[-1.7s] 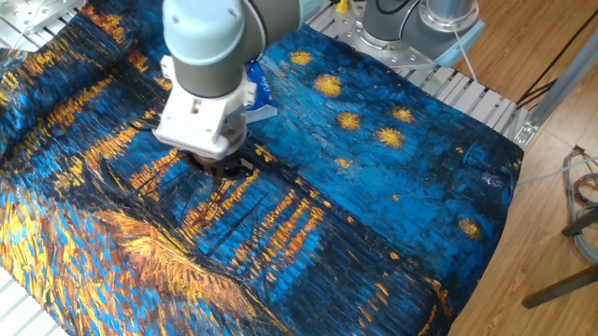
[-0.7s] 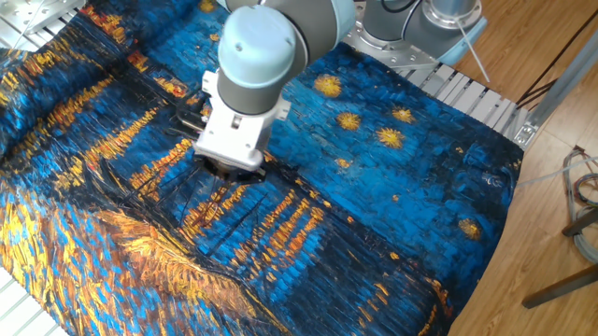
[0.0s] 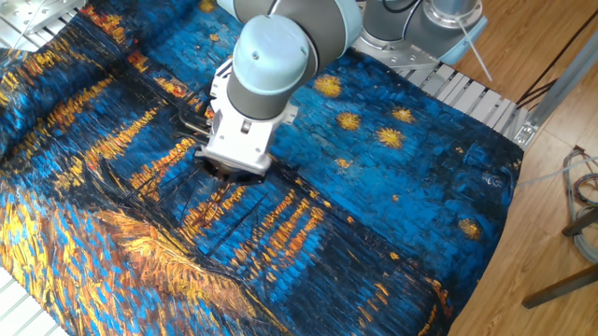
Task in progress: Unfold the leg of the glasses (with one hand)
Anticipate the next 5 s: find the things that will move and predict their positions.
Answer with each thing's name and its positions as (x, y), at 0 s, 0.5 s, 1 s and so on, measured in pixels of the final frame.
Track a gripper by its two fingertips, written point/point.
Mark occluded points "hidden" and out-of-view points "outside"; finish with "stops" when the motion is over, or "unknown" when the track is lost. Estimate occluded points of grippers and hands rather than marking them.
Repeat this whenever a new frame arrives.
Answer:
gripper: (224, 183)/(223, 183) (220, 182)/(219, 182) (214, 180)/(213, 179) (216, 182)/(216, 181) (226, 180)/(226, 180) (236, 169)/(236, 169) (249, 162)/(248, 161) (254, 157)/(253, 157) stops

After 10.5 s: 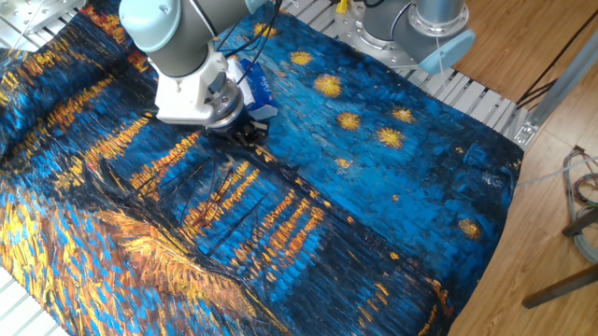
gripper: (252, 149)/(251, 149) (250, 152)/(250, 152) (247, 153)/(246, 153) (242, 154)/(241, 154) (236, 154)/(236, 154) (234, 153)/(234, 153) (244, 149)/(244, 149) (258, 145)/(258, 145) (265, 142)/(265, 142) (262, 141)/(262, 141) (256, 144)/(256, 144)

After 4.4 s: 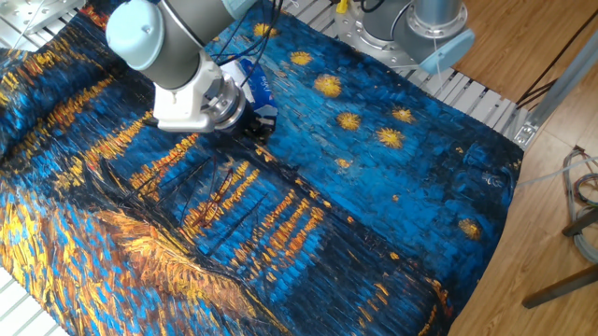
gripper: (264, 141)/(263, 141) (258, 142)/(258, 142) (254, 145)/(253, 145) (251, 147)/(251, 147) (250, 148)/(249, 148) (247, 150)/(246, 150) (246, 155)/(245, 155) (246, 158)/(246, 158) (243, 162)/(243, 162) (237, 160)/(237, 160) (231, 157)/(230, 157)

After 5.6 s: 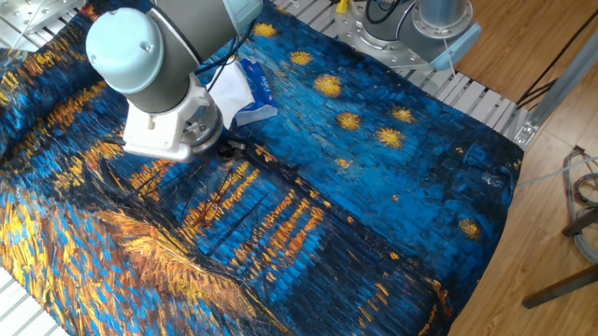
gripper: (224, 158)/(223, 158) (216, 163)/(215, 163) (215, 165)/(214, 165) (213, 165)/(212, 165) (208, 166)/(208, 165) (206, 148)/(205, 148) (198, 140)/(198, 140) (191, 144)/(191, 144) (188, 153)/(187, 153) (186, 158)/(186, 158) (189, 164)/(188, 164)

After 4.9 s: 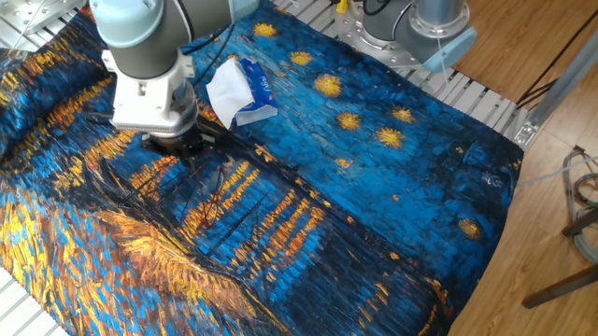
gripper: (188, 162)/(187, 162) (187, 168)/(186, 168) (181, 173)/(181, 173) (181, 175)/(180, 175) (181, 174)/(181, 174) (181, 175)/(180, 175) (181, 179)/(180, 179) (181, 180)/(181, 180) (180, 179)/(179, 179) (186, 169)/(185, 169) (192, 164)/(191, 164)

